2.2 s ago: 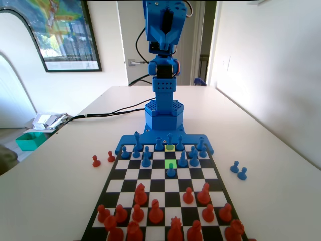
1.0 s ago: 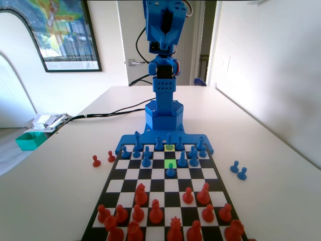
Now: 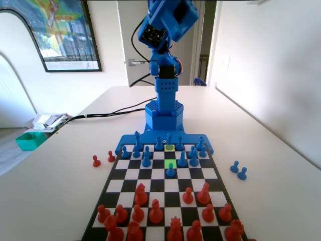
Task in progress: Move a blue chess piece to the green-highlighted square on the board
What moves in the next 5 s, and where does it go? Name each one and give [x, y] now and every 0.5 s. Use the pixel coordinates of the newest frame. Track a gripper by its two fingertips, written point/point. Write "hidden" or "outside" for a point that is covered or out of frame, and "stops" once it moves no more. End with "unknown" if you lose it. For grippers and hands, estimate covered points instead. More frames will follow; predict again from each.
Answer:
gripper: [176, 52]/[176, 52] [176, 75]/[176, 75] [175, 104]/[175, 104] [174, 127]/[175, 126] [173, 133]/[173, 131] [170, 139]/[171, 137] [171, 143]/[171, 141] [170, 146]/[171, 144] [169, 149]/[170, 146] [169, 146]/[170, 143] [170, 144]/[171, 141]

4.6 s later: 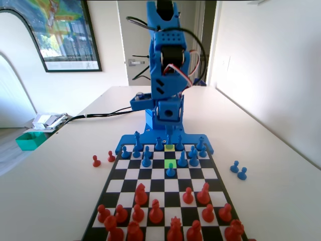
blue chess queen: [169, 142] [170, 143] [170, 143] [170, 143] [170, 141] [170, 137] [170, 139] [170, 149] [171, 153] [171, 155] [171, 158]
gripper: [169, 144]/[170, 141] [170, 144]/[171, 142] [170, 147]/[170, 144] [170, 149]/[171, 146] [169, 151]/[170, 150] [171, 142]/[171, 141] [170, 148]/[171, 147] [168, 160]/[169, 158] [171, 168]/[172, 167] stops

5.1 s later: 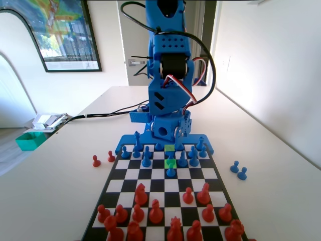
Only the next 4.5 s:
gripper: [169, 166]/[170, 164] [169, 167]/[172, 164] [170, 164]/[173, 160] [174, 151]/[174, 151] [177, 127]/[177, 127] [171, 91]/[171, 91] [165, 69]/[165, 69] [163, 63]/[163, 63] stops

